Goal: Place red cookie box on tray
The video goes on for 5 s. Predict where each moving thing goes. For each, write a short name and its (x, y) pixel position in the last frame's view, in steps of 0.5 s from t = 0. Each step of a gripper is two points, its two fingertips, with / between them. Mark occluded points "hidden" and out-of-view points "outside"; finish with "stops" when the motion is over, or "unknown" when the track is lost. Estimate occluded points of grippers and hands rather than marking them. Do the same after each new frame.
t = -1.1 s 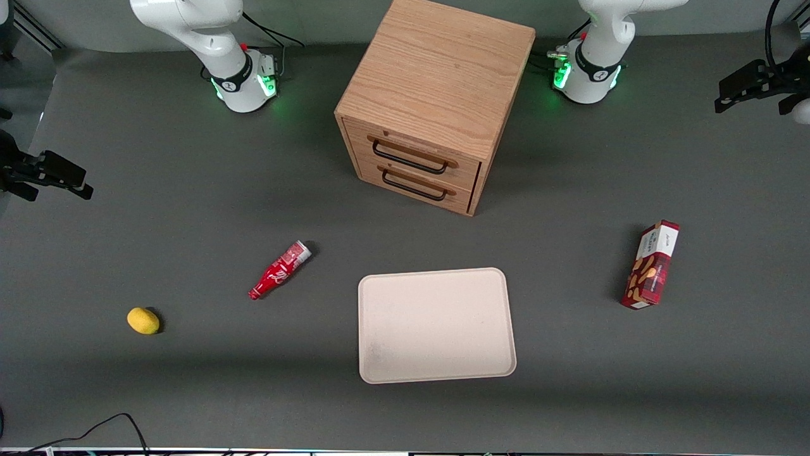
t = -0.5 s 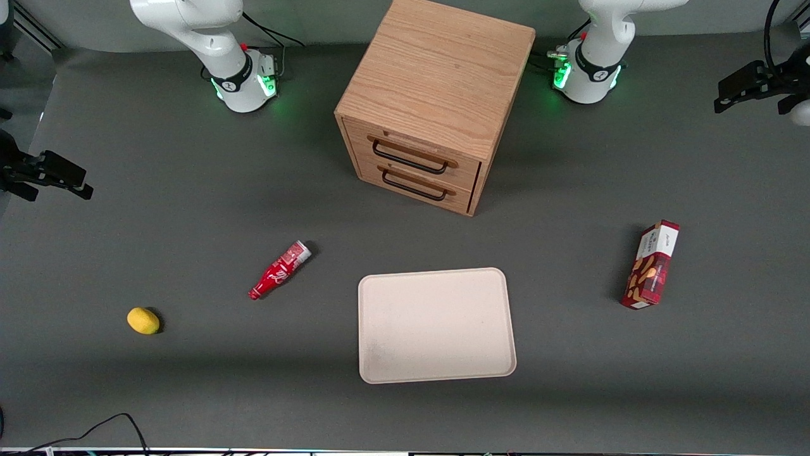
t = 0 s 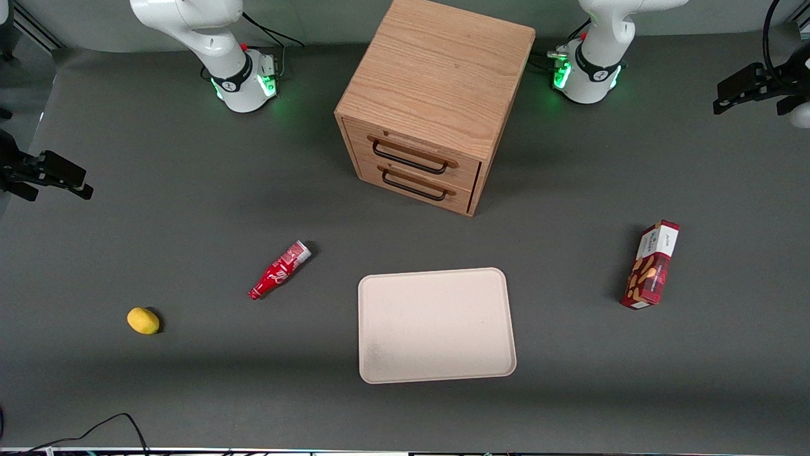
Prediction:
red cookie box: (651, 265) (651, 265) (651, 265) (651, 265) (651, 265) (651, 265) (651, 265) (659, 263) (677, 256) (616, 271) (554, 286)
gripper: (716, 110)/(775, 110) (716, 110)/(776, 110) (748, 155)/(805, 164) (680, 232)/(720, 247) (653, 256)/(689, 270) (640, 259)/(670, 270) (647, 264)/(656, 267) (651, 265)/(658, 268) (686, 251)/(694, 254) (637, 233)/(647, 233) (541, 261)/(550, 260)

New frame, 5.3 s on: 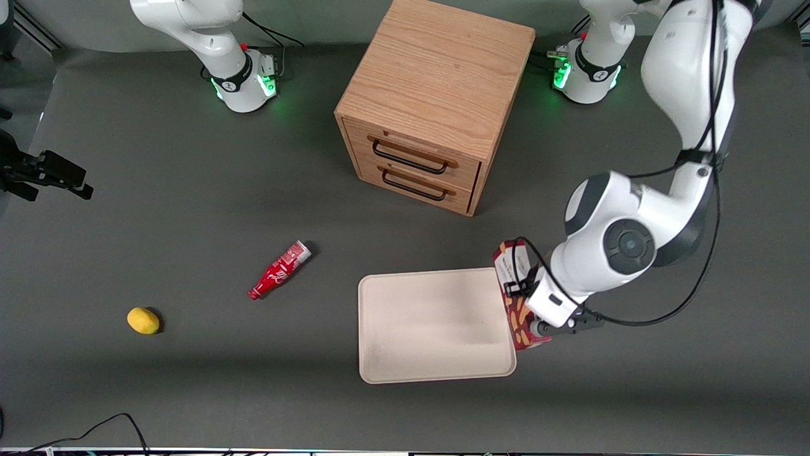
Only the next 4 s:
red cookie box: (523, 294) (509, 306) (502, 312) stops
gripper: (515, 293)/(523, 292) (498, 310)/(506, 309) (495, 311)/(502, 310) (487, 312)/(512, 309) (498, 309)/(535, 303) (575, 270)/(621, 262) (703, 169)/(758, 167) (732, 116)/(792, 113) (719, 115)/(776, 112)

